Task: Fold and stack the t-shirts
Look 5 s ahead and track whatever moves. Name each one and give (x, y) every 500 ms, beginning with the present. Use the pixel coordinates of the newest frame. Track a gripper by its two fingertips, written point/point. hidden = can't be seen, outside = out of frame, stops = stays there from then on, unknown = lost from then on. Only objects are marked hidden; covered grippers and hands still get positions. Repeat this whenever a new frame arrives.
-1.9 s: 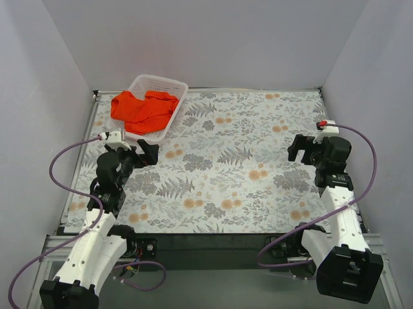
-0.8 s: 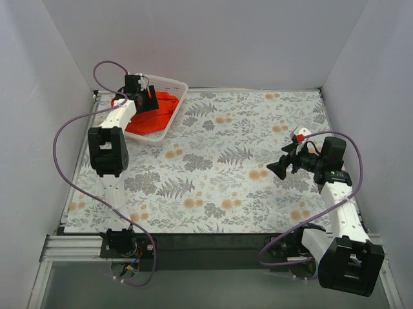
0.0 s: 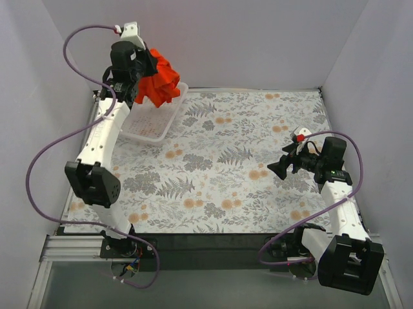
orange t-shirt: (157, 80) (221, 108) (217, 136) (213, 165) (220, 165) (229, 158) (235, 154) (235, 156) (236, 156) (238, 158) (233, 152)
robot's left gripper: (156, 60)/(159, 60) (193, 78)/(196, 77) (191, 159)/(206, 158) (171, 167)/(188, 172) (169, 166)/(187, 172) (178, 167)/(194, 175) (196, 169)/(212, 177) (199, 173)/(203, 174) (199, 148)/(202, 149) (183, 121)/(188, 123) (191, 168)/(206, 169)
robot's right gripper: (268, 164)/(282, 149) (274, 162)/(291, 147) (274, 164)/(290, 149) (253, 166)/(261, 153) (252, 167)/(253, 166) (269, 111)/(270, 109) (272, 112)/(273, 111) (272, 122)/(273, 121) (277, 121)/(278, 120) (283, 112)/(285, 110) (275, 130)/(276, 129)

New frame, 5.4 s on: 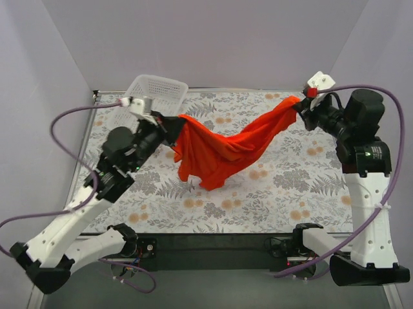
orange t-shirt: (227, 145) (221, 130) (223, 133) (227, 139) (227, 155) (223, 183) (232, 192) stops
robot's left gripper: (184, 117)/(186, 117) (130, 100)/(133, 101) (140, 106)/(144, 107) (195, 105)/(198, 107) (145, 63)/(149, 64) (225, 129)/(227, 129) (224, 145)/(227, 147) (205, 150)/(217, 157) (190, 178)/(203, 181) (183, 178)/(196, 179) (180, 181)/(193, 181)
robot's right gripper: (293, 104)/(294, 103) (342, 69)/(344, 67) (335, 77)/(337, 75) (301, 144)/(303, 142) (302, 155)/(303, 152) (290, 175)/(291, 174) (278, 198)/(280, 192) (262, 176)/(271, 158) (249, 150)/(250, 148) (232, 196)/(229, 182) (239, 159)/(245, 148)

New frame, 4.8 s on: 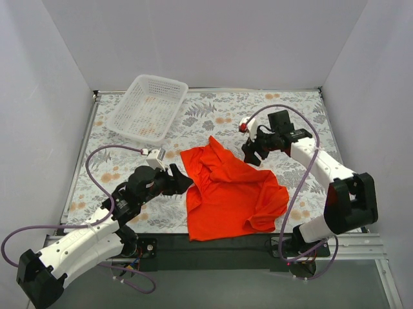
robot's left gripper: (180, 180)/(193, 180) (179, 186)/(191, 185) (180, 186)/(192, 185) (182, 188)/(195, 187) (182, 187)/(194, 186) (181, 188)/(193, 188) (181, 188)/(193, 188) (181, 189)/(194, 188) (182, 188)/(194, 188) (182, 188)/(194, 187) (191, 187)/(202, 187)
robot's right gripper: (244, 161)/(250, 149) (232, 167)/(237, 161) (234, 163)/(235, 162) (236, 169)/(236, 167) (252, 170)/(255, 159) (261, 184)/(263, 179) (248, 158)/(248, 156) (239, 211)/(235, 198) (253, 187)/(258, 177) (249, 187)/(250, 185) (249, 187)/(250, 185)

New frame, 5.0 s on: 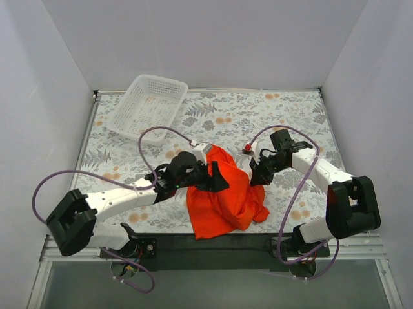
orange t-shirt: (223, 194) (224, 196) (225, 198) (226, 197) (226, 196) (226, 196) (228, 194) (232, 193) (243, 194) (244, 195) (246, 188)
robot's left gripper: (218, 183)/(229, 186) (239, 190)/(246, 193) (223, 178)/(226, 179) (215, 192)/(217, 192) (225, 201)/(228, 203) (227, 203)/(229, 204) (222, 198)/(229, 202) (197, 191)/(211, 194) (209, 158)/(222, 158) (215, 153)/(225, 154) (214, 152)/(217, 153)
robot's right gripper: (250, 185)/(250, 184) (254, 182)/(254, 181) (273, 181)/(274, 180) (300, 183)/(301, 182) (250, 180)/(253, 169) (220, 186)/(222, 178) (226, 180)/(227, 179) (271, 200)/(271, 199) (281, 194)/(282, 193) (280, 188)/(280, 187) (285, 162)/(286, 161)

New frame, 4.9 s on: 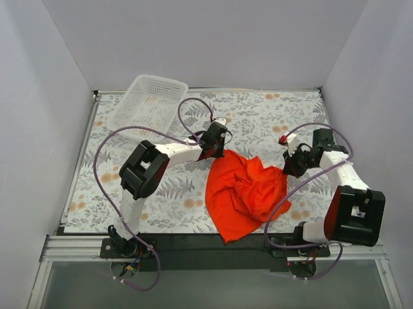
orange t-shirt: (245, 194) (245, 165) (238, 138) (237, 139) (242, 155) (248, 149) (254, 164) (251, 163) (245, 170) stops
robot's left gripper: (218, 153)/(220, 153) (176, 126)/(179, 125) (121, 118)/(124, 117) (84, 103)/(87, 102) (122, 103)/(125, 104) (158, 87)/(161, 86) (197, 109)/(200, 109) (199, 103)/(202, 103) (194, 130)/(197, 130) (194, 142)/(197, 143) (195, 143)/(197, 143)
robot's right gripper: (283, 171)/(284, 170) (301, 118)/(303, 116) (348, 83)/(351, 82) (383, 60)/(387, 59) (330, 83)/(332, 81) (336, 83)/(339, 81) (303, 119)/(305, 118) (303, 108)/(304, 107) (264, 157)/(264, 156) (271, 171)/(278, 159) (285, 162)/(292, 161)

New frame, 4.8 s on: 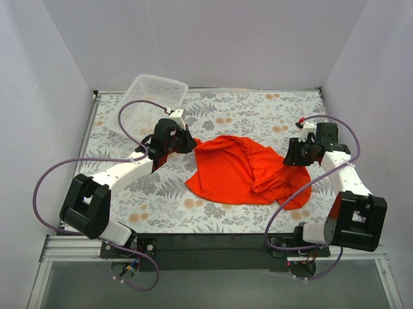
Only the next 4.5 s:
orange t-shirt: (247, 173) (247, 173) (247, 173) (247, 172) (253, 165) (252, 151) (248, 136) (248, 134) (248, 132) (250, 144)
robot's left gripper: (195, 143)/(197, 143) (195, 143)/(197, 143) (195, 143)/(197, 143) (195, 143)/(197, 143) (191, 137)/(193, 137) (170, 115)/(172, 115) (152, 109)/(155, 108) (138, 97)/(141, 98) (93, 90)/(95, 91) (134, 86)/(137, 85)
robot's right gripper: (284, 162)/(291, 162) (281, 164)/(293, 164) (283, 162)/(291, 163) (287, 160)/(289, 160) (301, 119)/(302, 118) (341, 78)/(344, 77) (373, 70)/(377, 69) (402, 59)/(407, 58) outside (411, 33)/outside

